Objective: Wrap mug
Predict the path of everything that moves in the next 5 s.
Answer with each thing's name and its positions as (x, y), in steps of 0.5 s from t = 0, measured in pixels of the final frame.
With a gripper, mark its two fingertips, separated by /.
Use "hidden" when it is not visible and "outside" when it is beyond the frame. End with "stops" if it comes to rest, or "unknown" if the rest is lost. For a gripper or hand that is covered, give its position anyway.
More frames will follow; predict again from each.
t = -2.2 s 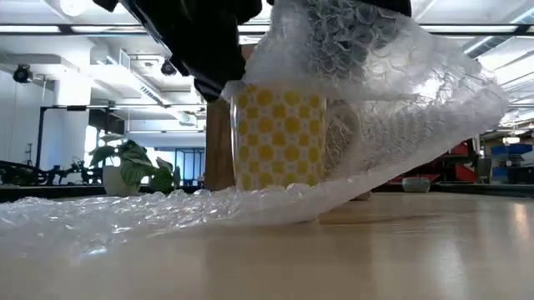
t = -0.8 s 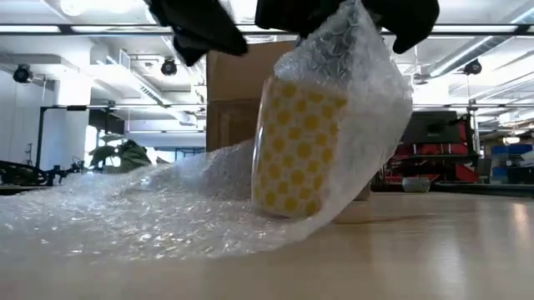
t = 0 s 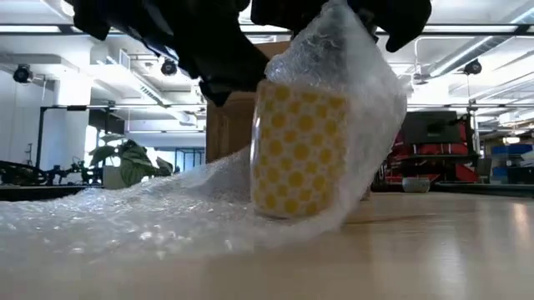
clear bubble wrap sheet: (235, 171) (246, 163) (246, 165) (227, 179) (229, 175) (229, 175) (244, 159) (242, 163) (215, 146) (220, 148) (228, 150)
right gripper: (305, 99)/(323, 102) (312, 64)/(333, 67) (303, 57)/(325, 61) (305, 103)/(325, 105) (312, 66)/(333, 69) (307, 76)/(329, 79) (301, 110)/(320, 112) (300, 57)/(317, 61) (314, 96)/(335, 99) (308, 97)/(328, 100) (315, 80)/(332, 83)

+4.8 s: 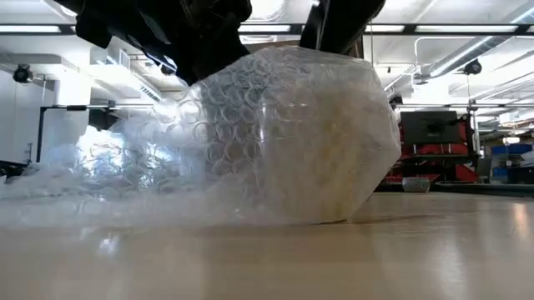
clear bubble wrap sheet: (227, 150) (229, 151) (237, 154) (242, 158) (229, 157) (220, 156) (220, 151) (228, 151) (233, 154) (226, 156) (211, 157)
right gripper: (310, 71)/(326, 74) (322, 93)/(341, 96) (320, 92)/(339, 94) (309, 60)/(325, 64) (313, 95)/(334, 98) (309, 115)/(330, 117) (315, 112)/(336, 114) (310, 115)/(331, 117) (319, 85)/(338, 88) (320, 69)/(338, 73) (312, 100)/(332, 103)

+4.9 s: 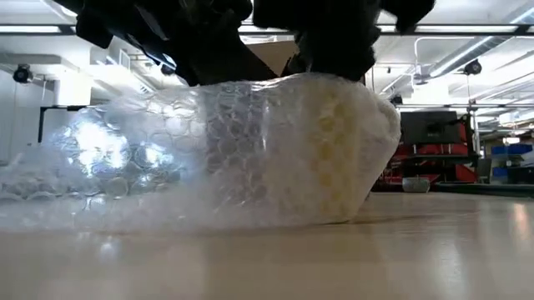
clear bubble wrap sheet: (212, 157) (209, 158) (214, 154) (214, 154) (214, 154) (214, 154) (215, 148) (215, 115) (245, 112) stops
left gripper: (280, 90)/(261, 102) (280, 90)/(261, 102) (285, 76)/(259, 99) (231, 58)/(232, 81) (53, 157)/(43, 155) (40, 174)/(26, 173) (56, 170)/(37, 172) (186, 90)/(158, 93) (275, 83)/(245, 85) (308, 84)/(278, 89) (290, 83)/(258, 93)
right gripper: (314, 106)/(335, 108) (305, 76)/(323, 80) (373, 44)/(381, 77) (397, 115)/(403, 126) (382, 119)/(390, 129) (380, 121)/(388, 131) (375, 118)/(385, 129) (363, 101)/(374, 113) (353, 75)/(364, 83) (334, 70)/(351, 85) (328, 72)/(348, 88)

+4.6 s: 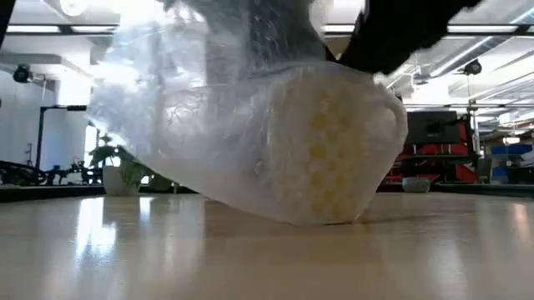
clear bubble wrap sheet: (247, 112) (245, 113) (242, 114) (242, 115) (258, 110) (277, 107) (291, 107) (290, 110) (288, 115) (297, 120) (307, 125)
left gripper: (312, 83)/(282, 90) (284, 83)/(252, 94) (256, 83)/(223, 98) (288, 64)/(230, 93) (284, 51)/(237, 89) (260, 63)/(233, 94) (257, 85)/(232, 104) (254, 98)/(228, 112) (252, 103)/(227, 116) (255, 105)/(231, 118) (258, 107)/(235, 119)
right gripper: (330, 71)/(349, 87) (328, 72)/(348, 88) (326, 73)/(347, 90) (327, 73)/(347, 90) (325, 79)/(347, 93) (320, 79)/(345, 94) (316, 71)/(344, 91) (317, 76)/(342, 90) (320, 80)/(338, 87) (316, 70)/(333, 76) (312, 61)/(328, 65)

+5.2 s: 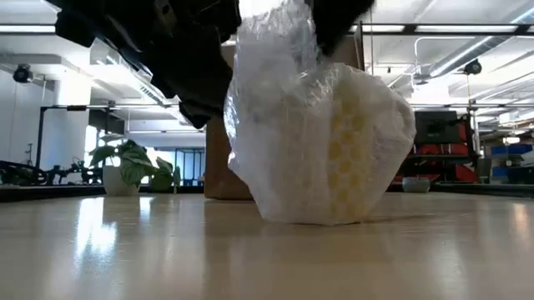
clear bubble wrap sheet: (310, 127) (313, 125) (315, 124) (314, 126) (316, 127) (313, 127) (323, 126) (323, 126) (323, 126) (325, 125) (328, 123)
left gripper: (259, 108)/(237, 120) (259, 108)/(237, 120) (259, 108)/(237, 120) (259, 108)/(237, 120) (252, 88)/(232, 98) (271, 92)/(244, 114) (276, 105)/(250, 125) (276, 105)/(250, 125) (276, 105)/(250, 125) (269, 101)/(246, 116) (260, 97)/(240, 104)
right gripper: (310, 57)/(325, 61) (313, 73)/(331, 77) (316, 86)/(336, 90) (322, 84)/(340, 88) (317, 103)/(337, 105) (315, 99)/(335, 102) (328, 68)/(346, 72) (333, 80)/(353, 83) (339, 91)/(359, 94) (334, 97)/(355, 100) (328, 101)/(347, 103)

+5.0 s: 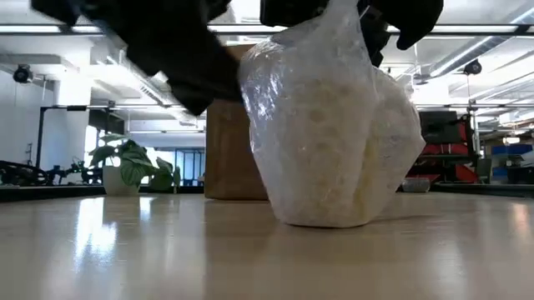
yellow patterned mug: (333, 150) (339, 150) (344, 151) (342, 152) (342, 152) (338, 151) (333, 151) stops
clear bubble wrap sheet: (328, 123) (336, 126) (343, 129) (342, 140) (343, 138) (339, 138) (334, 137) (329, 137) (329, 141) (330, 140) (332, 135)
left gripper: (260, 97)/(240, 104) (272, 99)/(255, 108) (284, 102)/(270, 113) (289, 101)/(278, 113) (291, 85)/(282, 97) (288, 80)/(279, 90) (284, 77)/(274, 86) (280, 74)/(269, 83) stops
right gripper: (328, 101)/(347, 103) (320, 78)/(337, 83) (313, 56)/(327, 62) (310, 76)/(321, 80) (323, 90)/(340, 94) (321, 91)/(338, 95) (313, 85)/(329, 90) (305, 79)/(320, 84) (310, 97)/(328, 100) (312, 95)/(331, 98) (312, 80)/(330, 84)

